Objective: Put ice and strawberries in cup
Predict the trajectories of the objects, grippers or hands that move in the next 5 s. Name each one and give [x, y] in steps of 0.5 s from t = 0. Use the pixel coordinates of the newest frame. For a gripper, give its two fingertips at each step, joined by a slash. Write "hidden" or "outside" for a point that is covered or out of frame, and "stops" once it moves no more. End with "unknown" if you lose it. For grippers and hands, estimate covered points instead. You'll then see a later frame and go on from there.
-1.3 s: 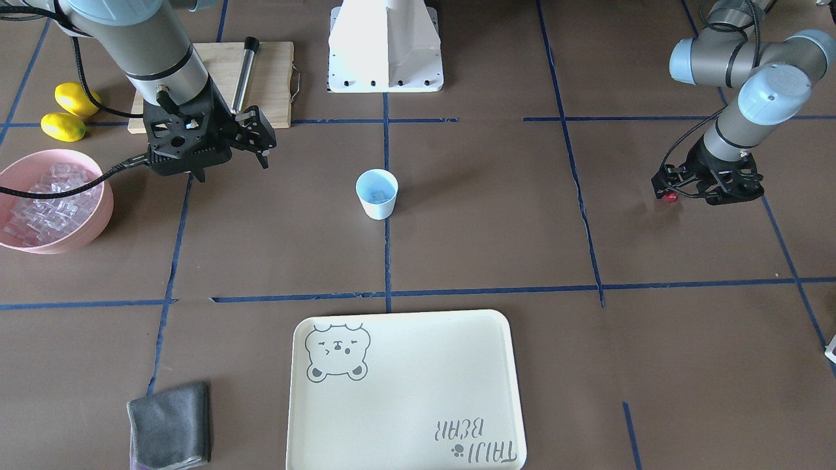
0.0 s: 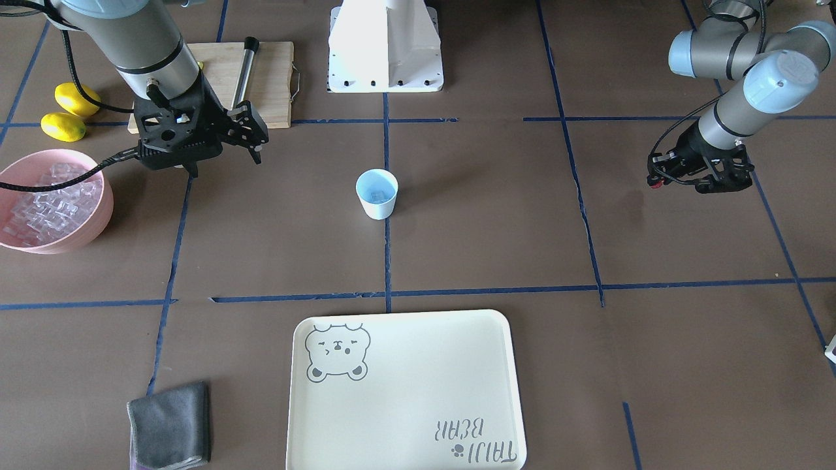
red strawberry: [657, 181] [622, 177] [588, 172] [497, 177] [451, 188] [405, 200] [396, 197] [388, 195] [380, 192] stops
robot's left gripper: [663, 183]/[650, 184] [651, 167]/[638, 168] [579, 168]/[565, 171] [494, 171]/[480, 175] [444, 180]/[430, 184] [407, 197]/[393, 201] [393, 184]/[379, 188] [386, 177]/[372, 180] [407, 168]/[362, 178] [489, 149]/[440, 157] [641, 131]/[586, 132]
robot's right gripper: [255, 161]/[197, 173] [227, 156]/[168, 167] [165, 166]/[103, 178] [101, 169]/[35, 184] [76, 167]/[9, 182] [74, 167]/[6, 182] [72, 168]/[5, 182] [70, 168]/[3, 182] [67, 168]/outside [22, 167]/outside outside

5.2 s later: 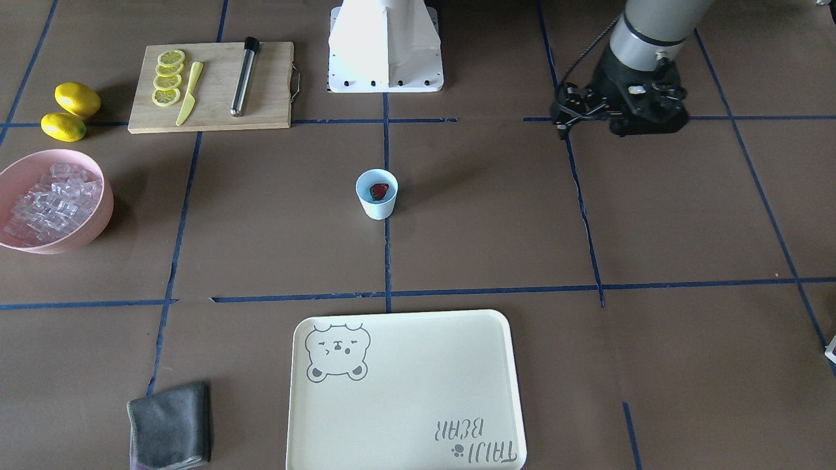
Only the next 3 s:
robot's left gripper: [695, 125]/[638, 124] [813, 107]/[754, 115] outside/[832, 151] outside outside stops

